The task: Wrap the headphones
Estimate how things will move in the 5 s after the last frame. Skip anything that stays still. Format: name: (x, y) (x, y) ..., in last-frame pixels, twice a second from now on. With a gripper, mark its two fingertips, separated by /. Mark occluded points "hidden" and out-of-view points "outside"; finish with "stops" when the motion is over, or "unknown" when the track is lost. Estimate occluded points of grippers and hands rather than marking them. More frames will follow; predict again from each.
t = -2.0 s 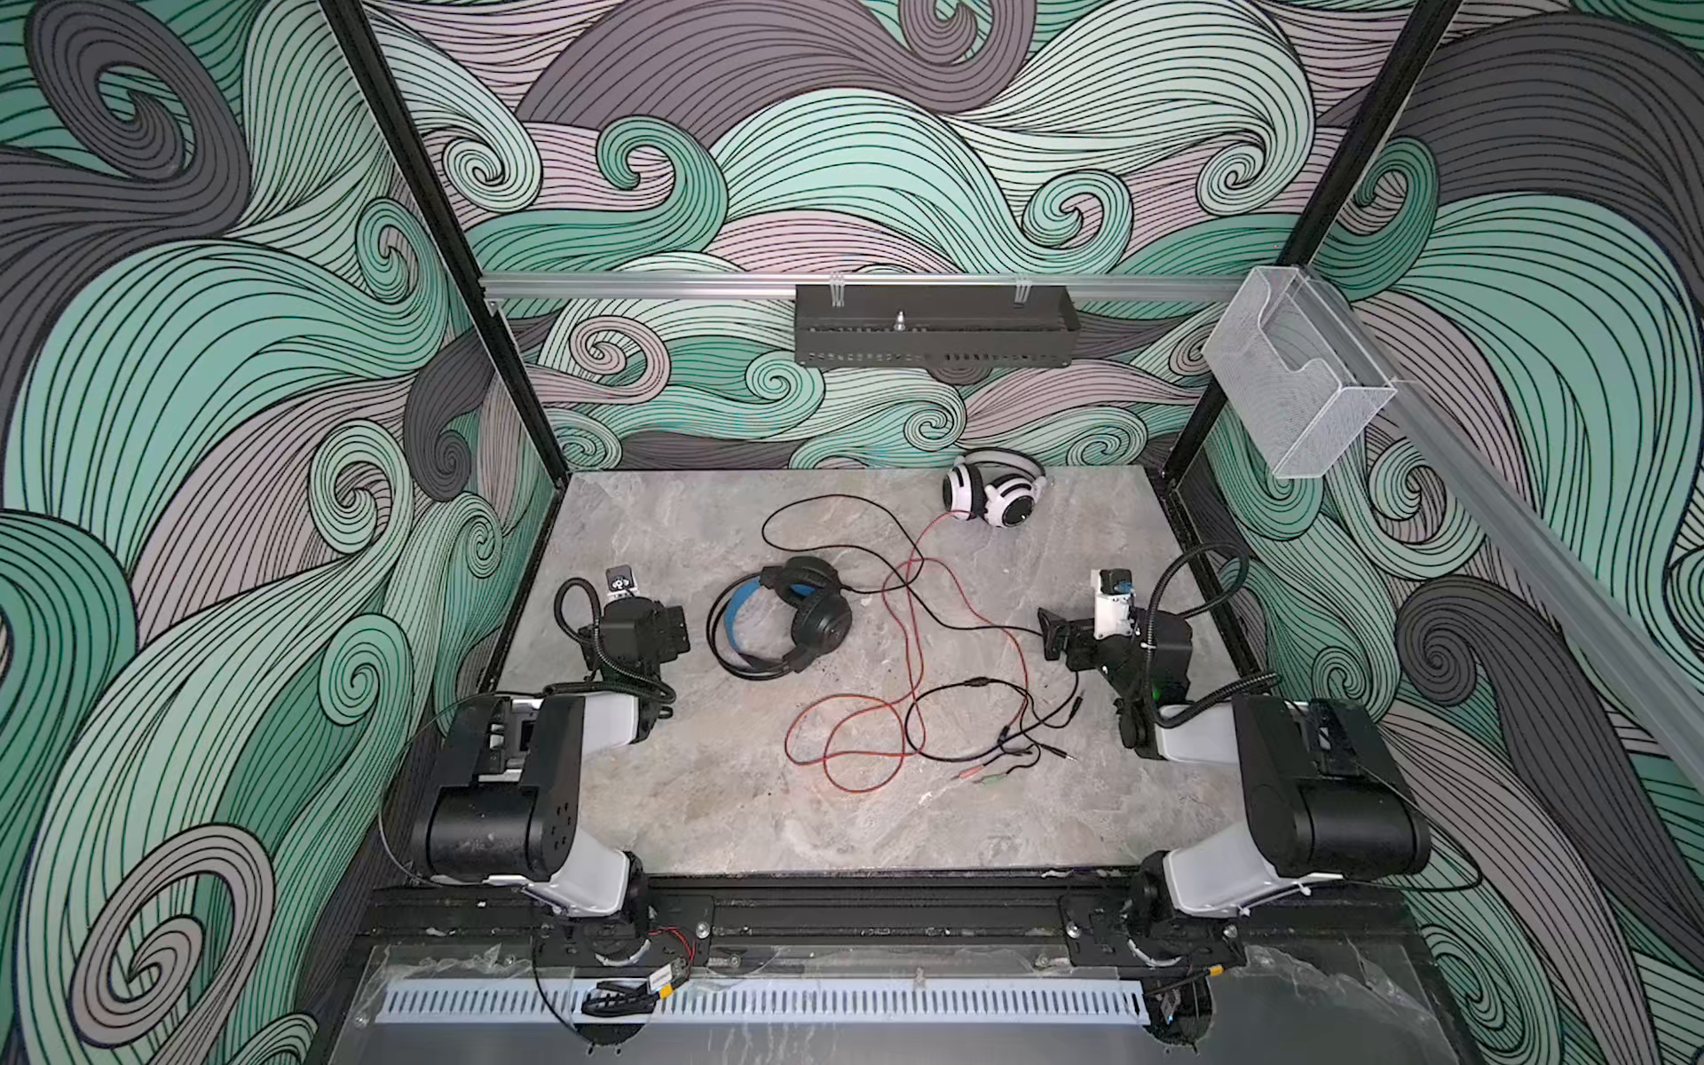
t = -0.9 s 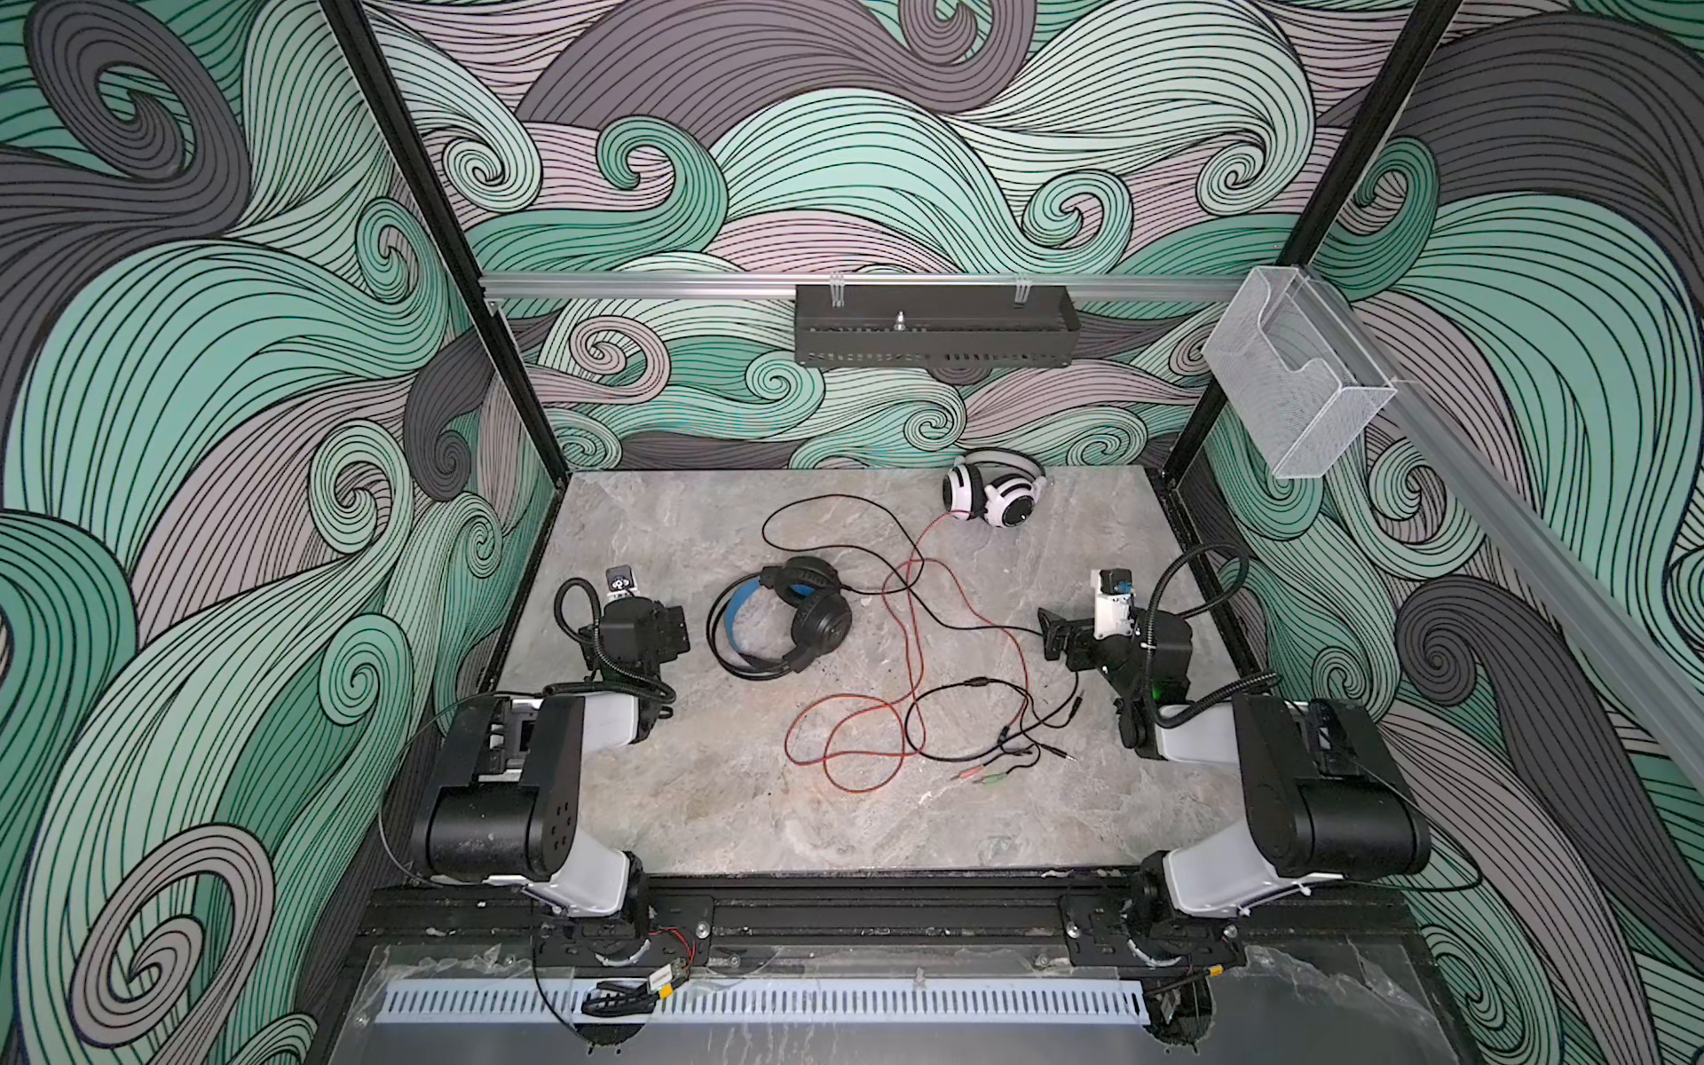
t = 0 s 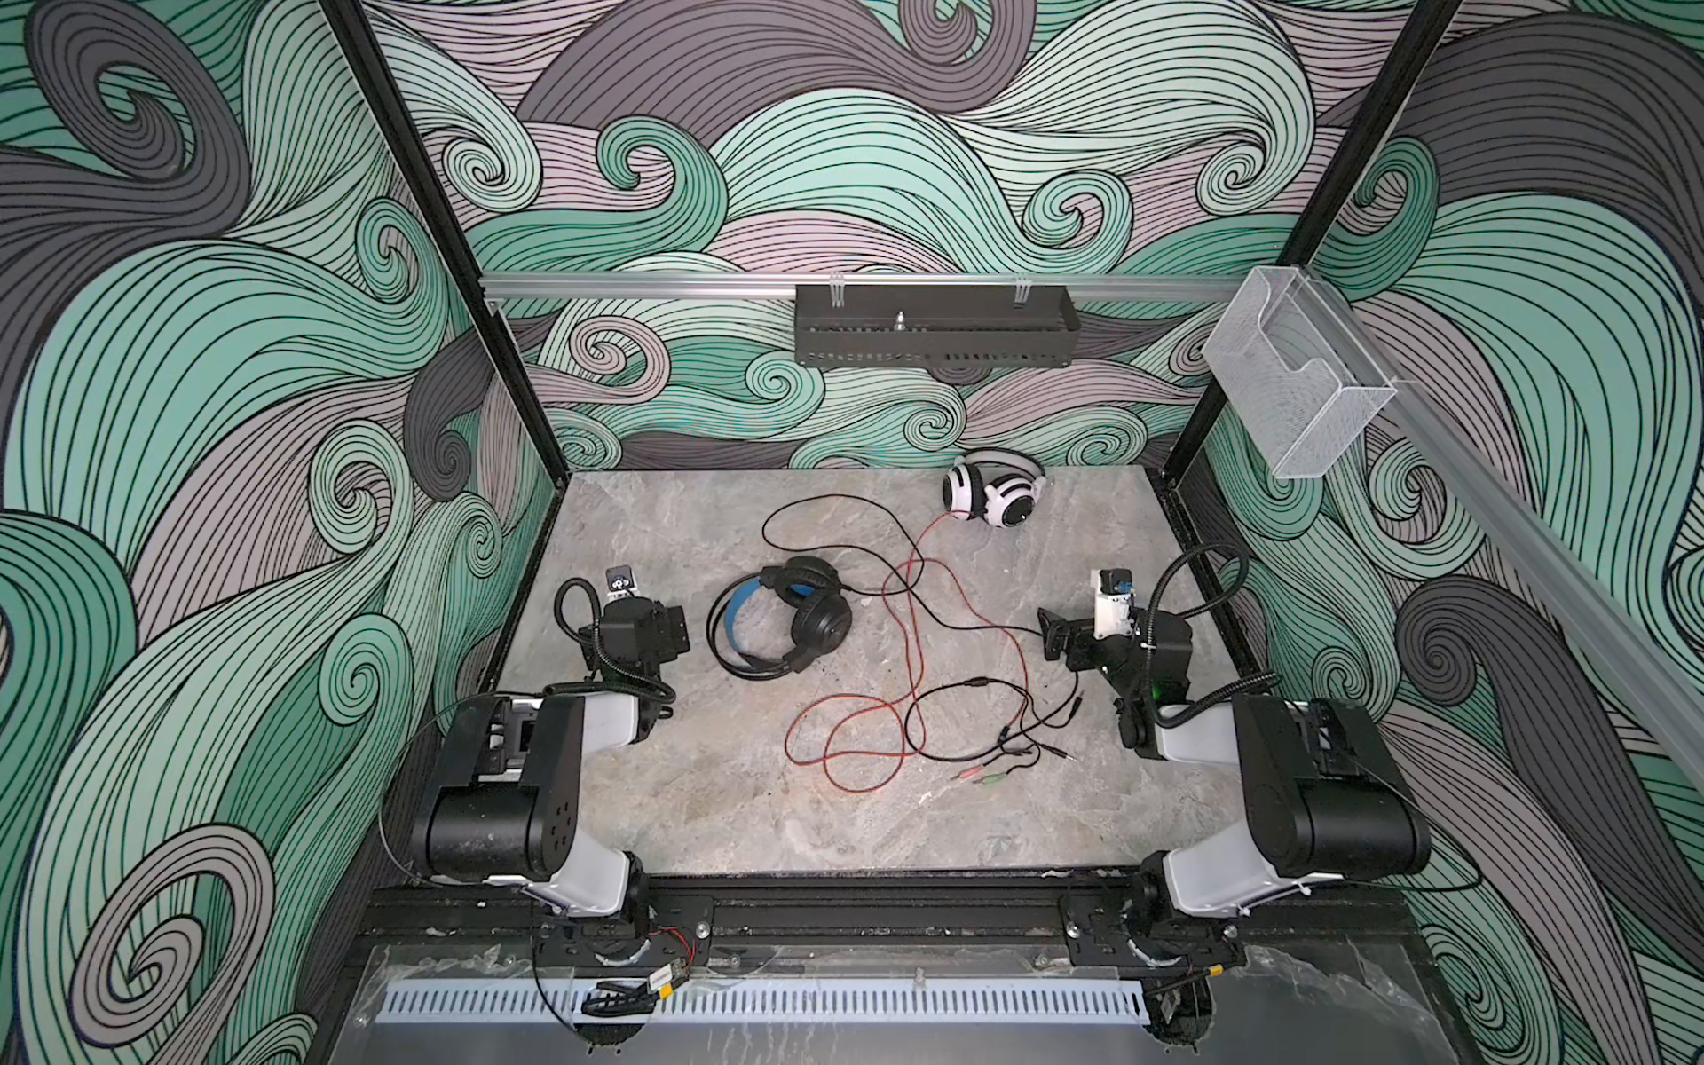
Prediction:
black and blue wired headphones: (783, 618) (783, 618) (783, 618) (783, 618) (783, 618) (783, 618) (783, 618) (783, 618) (786, 613) (799, 584) (814, 561)
robot's left gripper: (603, 626)/(666, 612) (603, 626)/(666, 612) (603, 626)/(666, 612) (597, 620)/(662, 605) (596, 596)/(662, 569) (647, 651)/(704, 611) (690, 676)/(745, 643) (704, 669)/(741, 649) (714, 648)/(717, 647) (707, 578)/(709, 577) (717, 558)/(719, 558)
robot's right gripper: (1040, 611)/(1098, 604) (1041, 611)/(1098, 604) (1041, 611)/(1097, 604) (1042, 598)/(1103, 592) (1011, 498)/(1077, 494) (924, 552)/(985, 538) (904, 607)/(960, 584) (904, 611)/(959, 587) (903, 623)/(954, 591) (906, 656)/(944, 608) (892, 654)/(920, 609)

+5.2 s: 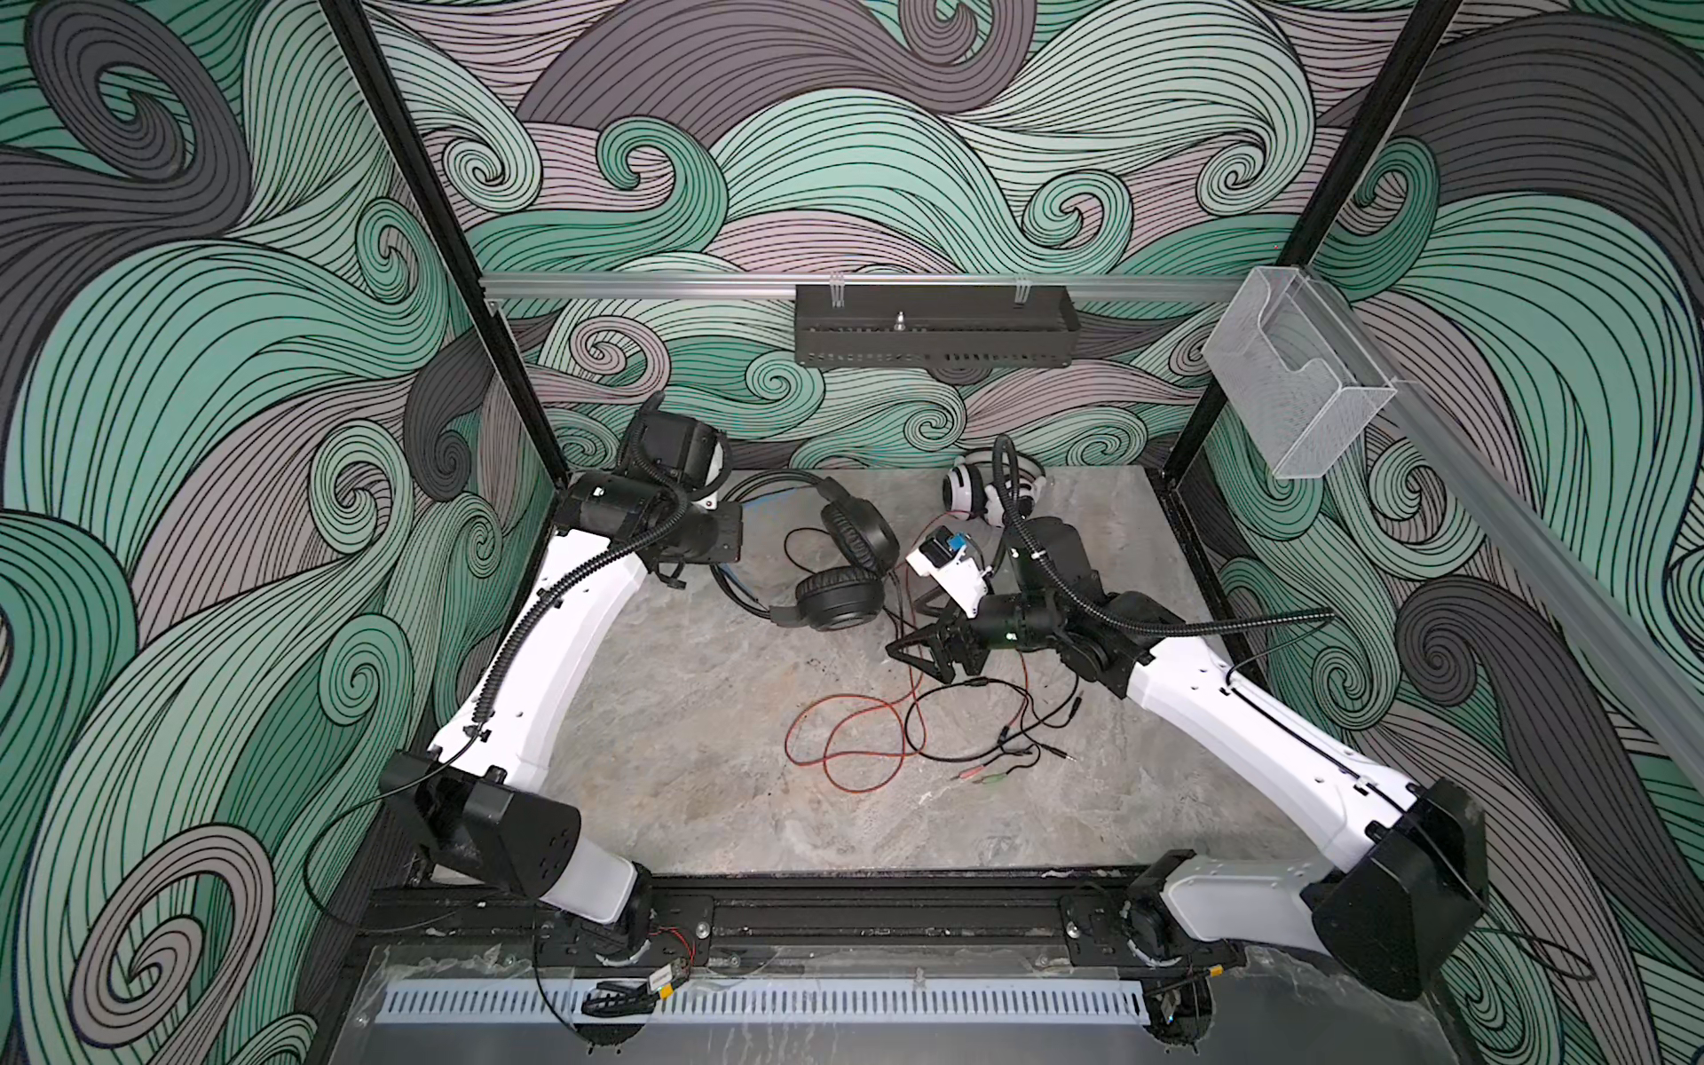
black and blue wired headphones: (820, 554) (830, 511) (840, 467) (848, 438) (849, 432) (841, 427) (828, 430) (783, 482) (805, 563) (845, 637) (874, 675)
robot's left gripper: (721, 540)/(724, 540) (728, 507)/(731, 507) (730, 454)/(733, 454) (737, 439)/(739, 438) (742, 438)/(745, 437) (739, 443)/(741, 442) (734, 452)/(737, 450) (688, 502)/(691, 500) (670, 553)/(673, 553) (766, 586)/(768, 587) (793, 600)/(795, 602)
robot's right gripper: (889, 649)/(913, 609) (883, 624)/(899, 595) (895, 591)/(910, 564) (890, 590)/(904, 563) (876, 587)/(889, 562) (859, 591)/(870, 564) (852, 592)/(855, 584) (948, 574)/(949, 572) (980, 550)/(981, 548) (907, 540)/(908, 538) (906, 557)/(907, 554)

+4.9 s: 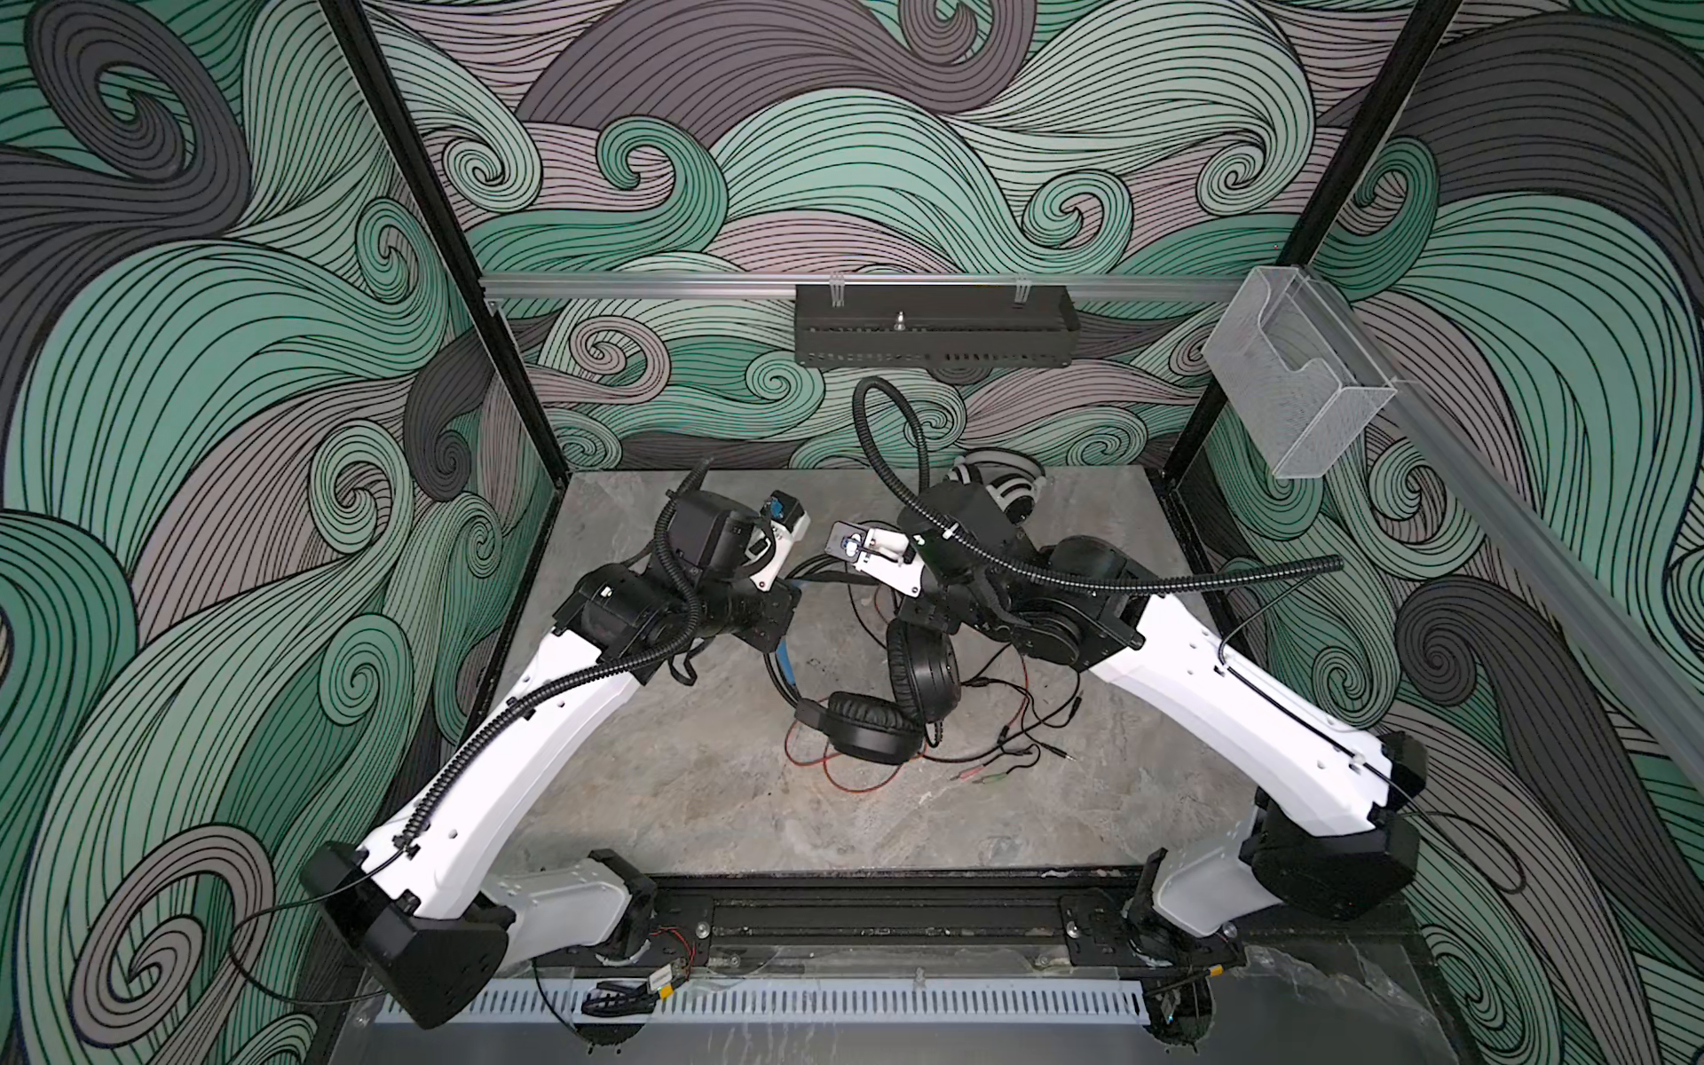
black and blue wired headphones: (873, 671) (877, 691) (889, 678) (906, 649) (924, 620) (937, 604) (942, 596) (937, 594) (920, 635) (921, 630) (946, 562)
robot's left gripper: (792, 600)/(794, 601) (799, 613)/(801, 614) (802, 614)/(804, 616) (799, 612)/(802, 612) (827, 581)/(830, 582) (841, 576)/(843, 576) (849, 571)/(852, 571) (842, 571)/(844, 571) (818, 601)/(821, 602) (823, 596)/(826, 597) (849, 534)/(851, 534)
robot's right gripper: (904, 555)/(904, 552) (912, 563)/(921, 543) (935, 550)/(953, 522) (947, 557)/(980, 531) (855, 600)/(870, 577) (783, 624)/(788, 595) (752, 627)/(754, 616) (823, 562)/(824, 561) (926, 492)/(928, 492) (936, 498)/(938, 497) (915, 516)/(919, 513)

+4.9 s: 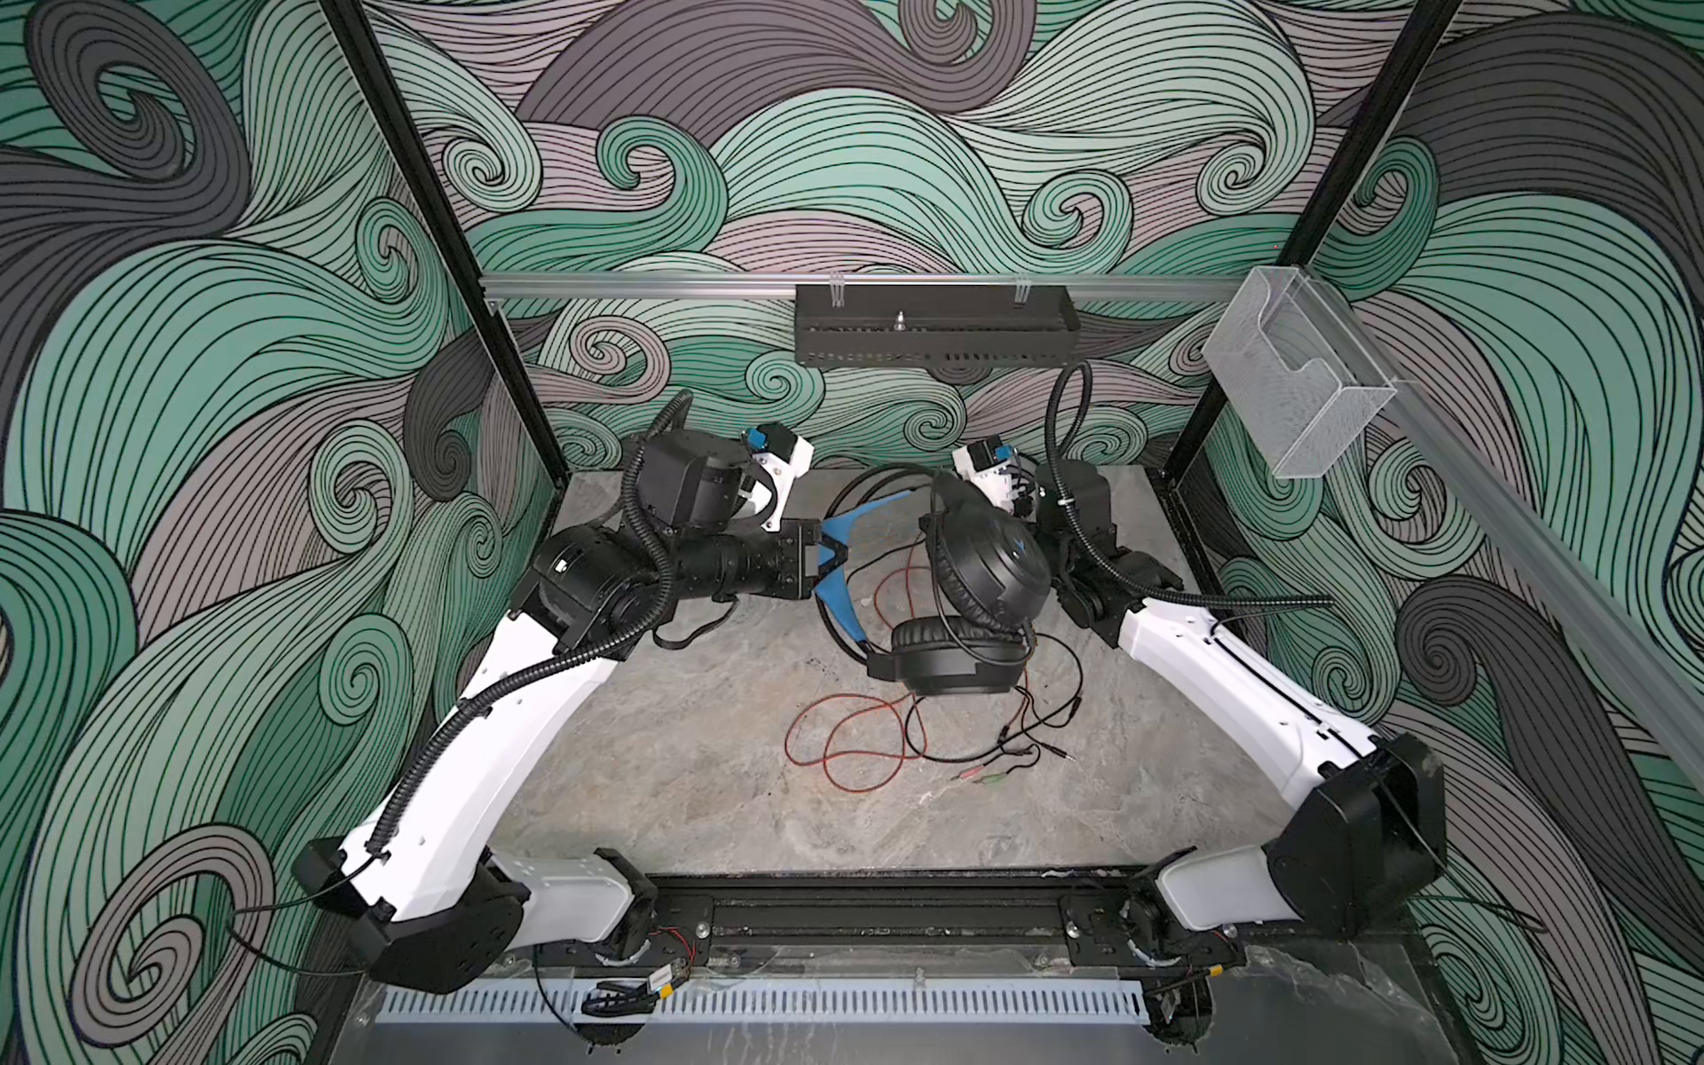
black and blue wired headphones: (942, 586) (953, 481) (951, 437) (945, 450) (942, 453) (940, 450) (940, 448) (921, 435) (897, 428) (886, 477) (872, 539)
robot's left gripper: (843, 556)/(846, 556) (843, 463)/(845, 462) (824, 422)/(827, 422) (817, 434)/(820, 434) (818, 432)/(821, 432) (819, 432)/(822, 432) (818, 432)/(822, 432) (800, 445)/(803, 445) (776, 427)/(779, 427) (777, 457)/(780, 457) (774, 510)/(777, 510)
robot's right gripper: (920, 522)/(923, 520) (899, 500)/(905, 494) (872, 524)/(890, 504) (835, 534)/(849, 516) (832, 531)/(844, 517) (818, 544)/(830, 535) (809, 562)/(813, 559) (839, 622)/(840, 622) (858, 677)/(858, 676) (879, 672)/(880, 671) (893, 631)/(894, 630)

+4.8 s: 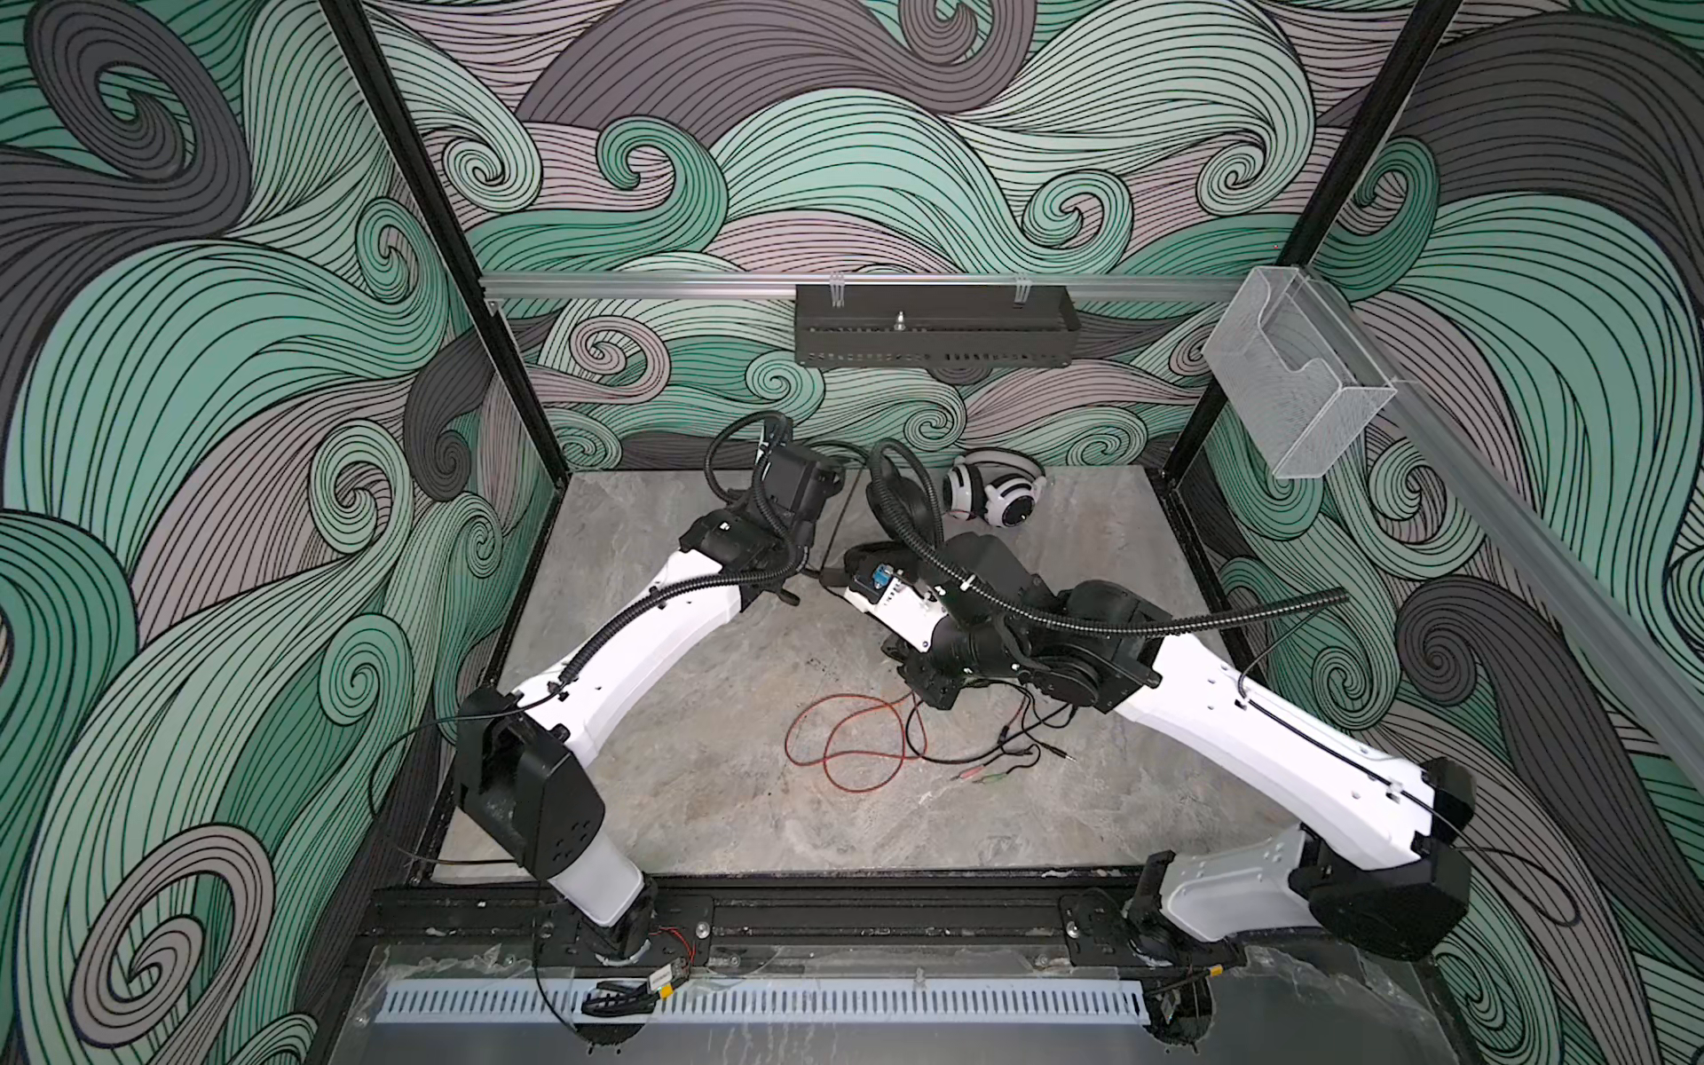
black and blue wired headphones: (876, 517) (866, 572) (863, 620) (863, 666) (867, 680) (881, 648) (895, 613) (906, 576) (920, 496) (920, 450) (887, 410)
robot's left gripper: (765, 496)/(768, 496) (774, 520)/(777, 520) (768, 556)/(771, 557) (783, 596)/(786, 598) (786, 592)/(789, 594) (784, 567)/(787, 569) (788, 553)/(791, 554) (793, 528)/(796, 529) (786, 466)/(789, 466) (806, 454)/(809, 454) (770, 437)/(772, 436)
robot's right gripper: (887, 649)/(888, 647) (898, 591)/(899, 590) (921, 568)/(921, 567) (942, 547)/(946, 538) (970, 552)/(975, 546) (968, 585)/(1013, 543) (945, 621)/(981, 579) (908, 582)/(930, 562) (890, 569)/(897, 564) (873, 557)/(874, 557) (853, 600)/(855, 599)

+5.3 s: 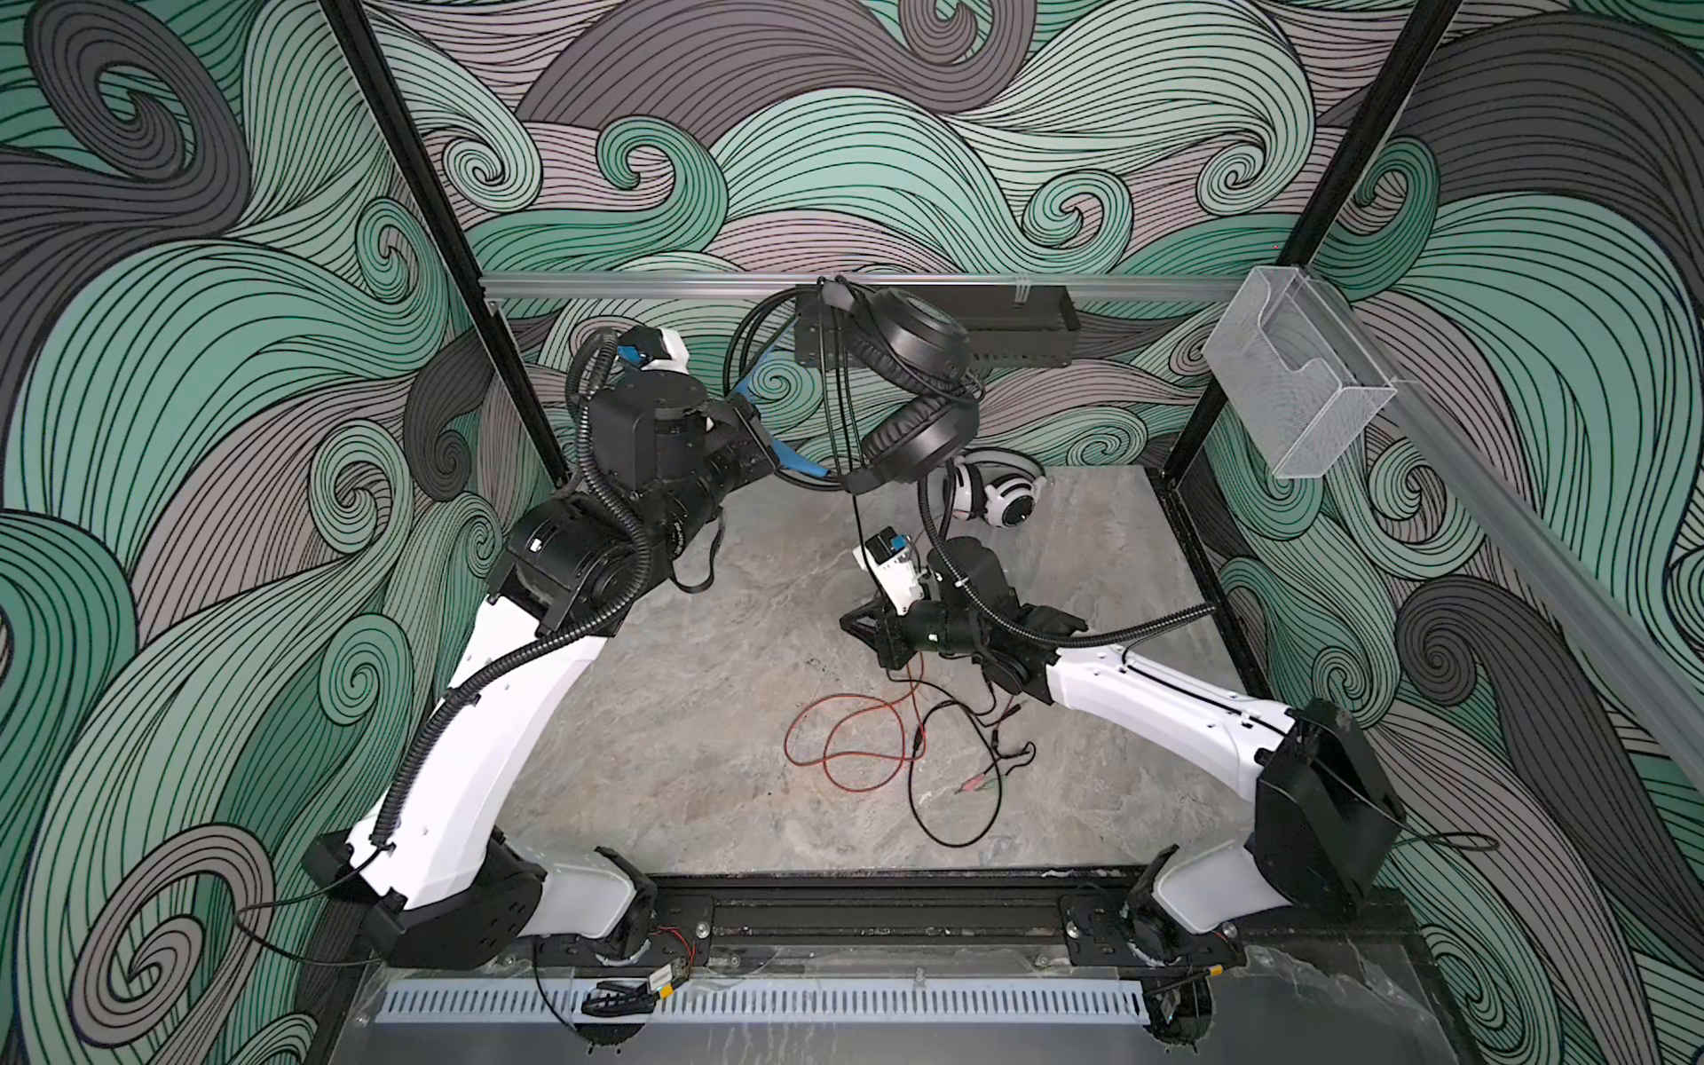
black and blue wired headphones: (868, 386) (859, 375) (860, 428) (857, 505) (858, 561) (859, 613) (862, 646) (882, 590) (919, 522) (907, 411) (879, 306)
robot's left gripper: (750, 414)/(753, 412) (739, 388)/(742, 387) (741, 408)/(745, 407) (749, 473)/(752, 473) (759, 527)/(762, 528) (774, 567)/(777, 569) (781, 551)/(783, 553) (782, 510)/(785, 511) (799, 458)/(802, 459) (789, 390)/(792, 389) (754, 343)/(757, 341)
robot's right gripper: (841, 623)/(844, 621) (843, 648)/(844, 647) (854, 655)/(855, 654) (880, 616)/(880, 615) (908, 560)/(910, 553) (921, 550)/(926, 535) (937, 553)/(946, 539) (941, 520)/(961, 504) (901, 515)/(917, 505) (881, 536)/(890, 531) (856, 569)/(860, 566)

